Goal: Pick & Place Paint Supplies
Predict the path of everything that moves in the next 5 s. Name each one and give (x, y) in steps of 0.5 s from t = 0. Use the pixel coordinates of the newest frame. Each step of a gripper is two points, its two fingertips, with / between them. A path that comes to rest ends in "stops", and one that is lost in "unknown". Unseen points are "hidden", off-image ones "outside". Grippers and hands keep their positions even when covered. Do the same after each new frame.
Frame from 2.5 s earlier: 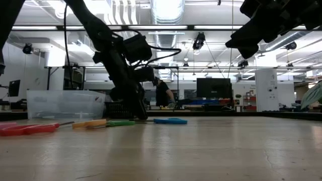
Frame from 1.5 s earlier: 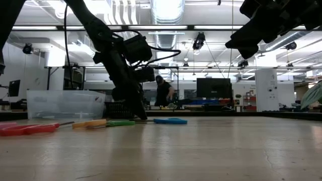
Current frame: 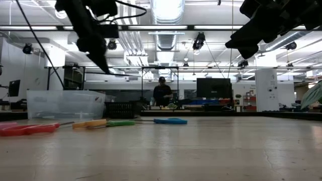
thin black paintbrush: (112, 74) (71, 75) (59, 83) (61, 88) (62, 97) (63, 107) (64, 114) stops
robot's left gripper: (109, 74)/(109, 74) (71, 75)/(71, 75) (64, 87)/(64, 87) (66, 87)/(66, 87) (67, 87)/(66, 88) (71, 84)/(69, 85) (110, 65)/(110, 64) (143, 24)/(143, 21) (130, 10)/(128, 6) stops

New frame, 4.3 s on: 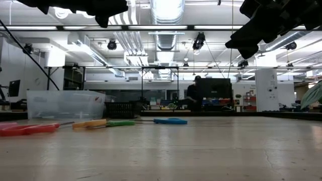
robot's left gripper: (128, 8)/(127, 4) (128, 11)/(126, 7) (128, 11)/(126, 7) (127, 15)/(125, 11) (120, 33)/(118, 30) (112, 52)/(110, 50) (84, 100)/(80, 99) (89, 104)/(83, 109) (85, 108)/(79, 114) stops
robot's right gripper: (231, 39)/(227, 45) (231, 38)/(226, 44) (230, 37)/(226, 44) (236, 14)/(229, 18) outside/(272, 3) outside outside outside outside outside outside

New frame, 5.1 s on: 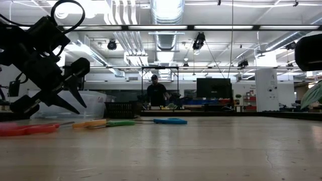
black paintbrush with wide tip: hidden hidden hidden (187, 64) (163, 68) (142, 87) (129, 107) (127, 118) stops
robot's right gripper: outside outside (264, 69)/(263, 69) (184, 68)/(184, 68) (158, 63)/(158, 63) (143, 91)/(143, 91) (135, 111)/(135, 111) (131, 118)/(131, 118) (129, 118)/(131, 118) (127, 107)/(130, 107) (123, 77)/(125, 78)

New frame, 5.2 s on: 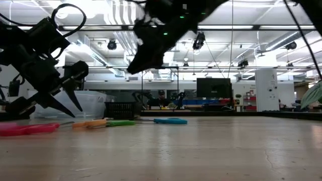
robot's left gripper: (81, 112)/(75, 117) (81, 112)/(75, 117) (81, 112)/(75, 117) (81, 112)/(74, 117) (81, 112)/(74, 117) (100, 90)/(95, 94) (112, 63)/(111, 60) (114, 58)/(113, 55) (121, 63)/(121, 61) (134, 98)/(134, 99) (132, 116)/(131, 117)
robot's right gripper: (129, 69)/(131, 71) (175, 44)/(174, 48) (198, 37)/(198, 40) stops

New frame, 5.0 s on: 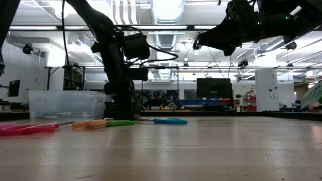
black paintbrush with wide tip: (127, 119) (126, 119) (126, 119) (126, 117) (119, 110) (102, 100) (85, 89) (75, 83) (74, 87) (72, 95) (71, 101)
robot's left gripper: (132, 116)/(131, 117) (127, 123)/(127, 124) (127, 123)/(127, 124) (128, 120)/(128, 120) (136, 104)/(136, 104) (121, 80)/(121, 80) (86, 79)/(86, 79) (80, 83)/(80, 83) (80, 85)/(80, 85) (80, 88)/(80, 88) (77, 102)/(77, 102)

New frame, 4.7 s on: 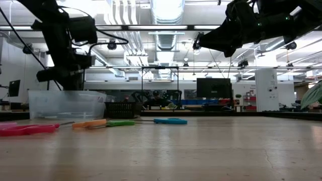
black paintbrush with wide tip: (71, 99) (70, 102) (68, 107) (63, 115) stops
robot's left gripper: (77, 97)/(77, 97) (77, 103)/(77, 103) (78, 102)/(78, 102) (75, 107)/(75, 107) (77, 106)/(75, 108) (78, 106)/(74, 108) (82, 98)/(79, 101) (98, 80)/(97, 82) (105, 66)/(109, 64) (105, 70)/(110, 66) (81, 74)/(88, 71)

